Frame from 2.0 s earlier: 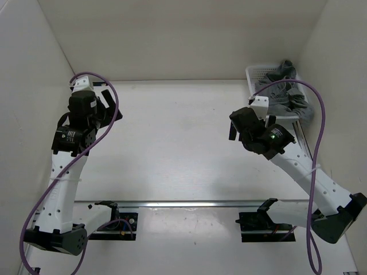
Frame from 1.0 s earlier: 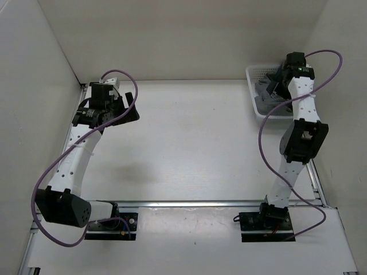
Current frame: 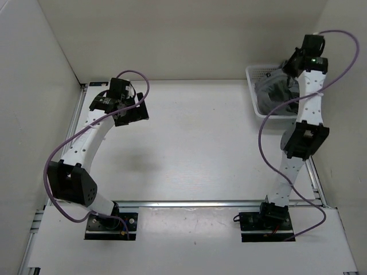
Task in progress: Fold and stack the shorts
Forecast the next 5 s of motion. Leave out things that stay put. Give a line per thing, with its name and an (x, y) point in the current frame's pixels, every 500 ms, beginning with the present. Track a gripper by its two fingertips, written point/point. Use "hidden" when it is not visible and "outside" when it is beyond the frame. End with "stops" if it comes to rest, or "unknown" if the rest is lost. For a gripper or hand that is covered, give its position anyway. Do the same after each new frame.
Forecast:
grey drawstring shorts: (280, 92) (279, 93) (279, 93) (279, 92) (279, 93) (282, 93) (274, 90) (228, 72) (193, 118) (164, 166) (164, 166)
robot's left gripper: (129, 123)/(147, 117) (115, 112)/(134, 104) (117, 124)/(136, 117) (120, 127)/(138, 121) (122, 128)/(140, 121) (121, 130)/(140, 124) (121, 130)/(140, 124) (121, 136)/(140, 129) (96, 130)/(113, 118) (123, 148)/(140, 139) (138, 138)/(147, 134)
robot's right gripper: (285, 71)/(285, 71) (254, 40)/(254, 40) (254, 94)/(271, 102) (266, 94)/(266, 94) (266, 69)/(278, 75) (252, 97)/(266, 101) (261, 99)/(261, 99) (225, 41)/(225, 41) (202, 116)/(211, 115) (218, 134)/(225, 134) (195, 131)/(207, 132)

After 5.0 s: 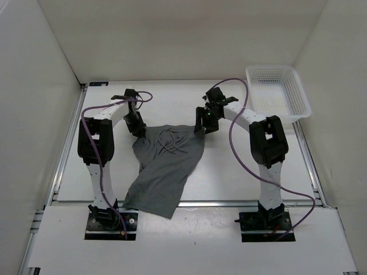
grey drawstring shorts: (164, 166) (162, 149) (160, 110) (188, 125) (198, 136) (196, 137) (187, 136) (187, 141) stops
robot's left gripper: (143, 138)/(144, 137) (138, 107)/(138, 107) (126, 71)/(126, 71) (161, 82)/(177, 76) (148, 125)/(164, 120) (156, 159)/(159, 158) (139, 115)/(139, 115) (137, 112)/(150, 105) (154, 157)/(161, 155) (163, 171)/(166, 170) (163, 166)/(167, 164)
robot's right gripper: (195, 132)/(205, 133) (197, 121)/(197, 121) (203, 127)/(203, 127) (228, 118)/(228, 118) (233, 129)/(233, 129) (234, 134)/(234, 134) (235, 134)/(235, 134) (224, 148)/(224, 148) (223, 147)/(223, 147) (224, 145)/(224, 145) (226, 146)/(226, 146)

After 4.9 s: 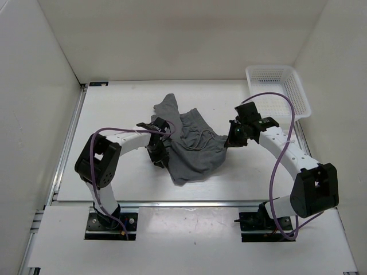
grey drawstring shorts: (189, 143) (189, 143) (185, 134) (175, 96) (184, 131) (185, 134) (185, 134) (186, 134) (192, 136) stops
robot's left gripper: (163, 167)/(167, 165) (161, 165)/(168, 162) (157, 158)/(157, 158) (116, 77)/(116, 77) (123, 170)/(136, 160) (127, 177)/(140, 166) (134, 164)/(134, 164) (132, 160)/(132, 160) (126, 158)/(128, 156) (133, 181)/(146, 170) (143, 173)/(143, 173)
robot's right gripper: (226, 145)/(226, 145) (226, 146)/(226, 146) (226, 146)/(226, 146) (228, 82)/(228, 82) (233, 167)/(245, 172) (224, 162)/(232, 170) (217, 164)/(223, 173) (221, 163)/(221, 163) (235, 167)/(241, 172) (235, 172)/(246, 183) (234, 169)/(240, 176)

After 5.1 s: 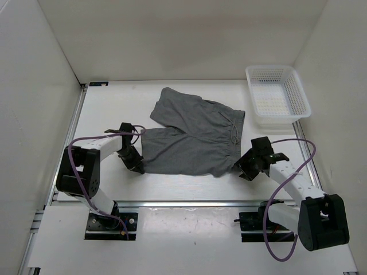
grey drawstring shorts: (194, 136) (194, 136) (195, 121) (197, 134) (198, 144) (195, 145) (173, 153) stops
white plastic basket: (278, 93) (278, 93) (278, 93) (278, 93) (278, 93) (277, 94) (264, 100) (263, 101) (270, 100) (273, 100) (274, 100)
robot's left gripper: (143, 172)/(143, 172) (143, 169)/(143, 169) (139, 129)/(139, 129) (127, 171)/(138, 163) (141, 121)/(154, 115) (153, 125)/(163, 122) (137, 130)/(137, 130) (126, 133)/(127, 132) (130, 133)/(132, 132) (134, 133)/(135, 133) (134, 134)/(135, 134)
robot's right gripper: (234, 167)/(240, 175) (231, 168)/(234, 172) (241, 134)/(241, 134) (238, 172)/(248, 181) (250, 136)/(254, 139) (239, 134)/(251, 141) (221, 139)/(224, 140) (212, 143)/(226, 147) (248, 132)/(263, 142) (241, 137)/(252, 142) (226, 122)/(226, 122)

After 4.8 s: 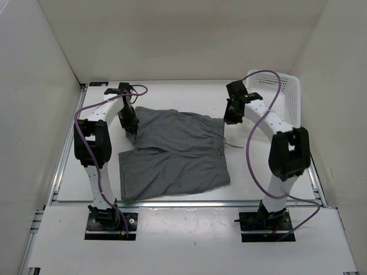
robot's left gripper: (134, 134)/(136, 133) (133, 134)/(134, 134) (133, 134)/(135, 133) (133, 133)/(134, 132) (122, 128)/(137, 122) (127, 112)/(140, 107) (136, 115)/(144, 111) (142, 112)/(142, 112) (142, 112)/(142, 112) (134, 102)/(134, 102) (134, 100)/(134, 100)
robot's right gripper: (228, 123)/(228, 123) (234, 126)/(234, 126) (245, 126)/(245, 126) (221, 119)/(232, 121) (206, 117)/(218, 116) (213, 114)/(222, 114) (213, 120)/(224, 120) (215, 119)/(228, 118) (220, 119)/(220, 119) (219, 112)/(219, 112) (215, 111)/(224, 110)

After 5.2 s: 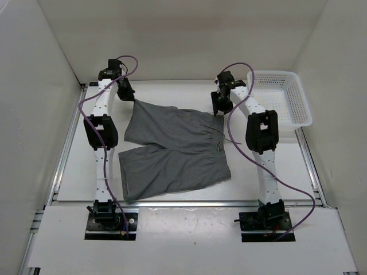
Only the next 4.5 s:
grey drawstring shorts: (173, 149) (174, 146) (177, 138) stops
robot's left gripper: (134, 100)/(134, 100) (133, 100)/(133, 100) (122, 86)/(122, 86) (122, 86)/(122, 86) (127, 94)/(127, 94) (126, 87)/(132, 83) (132, 112)/(145, 105) (113, 115)/(128, 106) (123, 180)/(136, 169) (130, 177)/(137, 171)
robot's right gripper: (215, 115)/(224, 114) (220, 116)/(220, 116) (221, 97)/(221, 97) (223, 97)/(223, 97) (223, 99)/(223, 99) (222, 99)/(222, 99) (221, 102)/(222, 102) (218, 105)/(236, 106) (223, 150)/(232, 152) (221, 156)/(234, 161)

